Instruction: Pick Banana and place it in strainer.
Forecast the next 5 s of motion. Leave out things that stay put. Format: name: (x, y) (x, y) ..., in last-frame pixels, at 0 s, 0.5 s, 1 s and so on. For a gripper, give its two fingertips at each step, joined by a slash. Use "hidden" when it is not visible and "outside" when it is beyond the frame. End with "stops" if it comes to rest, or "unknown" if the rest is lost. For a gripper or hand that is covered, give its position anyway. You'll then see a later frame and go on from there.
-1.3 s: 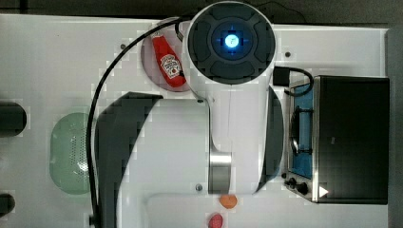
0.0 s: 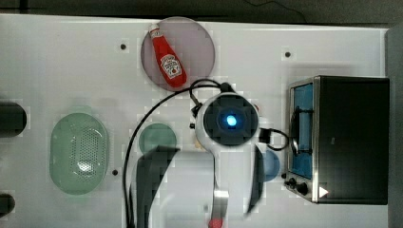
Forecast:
peeled yellow banana: (207, 141) (207, 141) (207, 141) (207, 141) hidden (212, 139) hidden (128, 86) (100, 111) (56, 151) (86, 159)
gripper: (224, 149)/(203, 121) (223, 151)/(206, 130) (224, 145)/(206, 127) (221, 156)/(204, 139) (210, 143)/(202, 136) (214, 146)/(206, 138) (224, 123)/(212, 111) (178, 118)/(161, 107) (52, 159)/(36, 153) (41, 177)/(32, 169) (88, 180)/(77, 161)

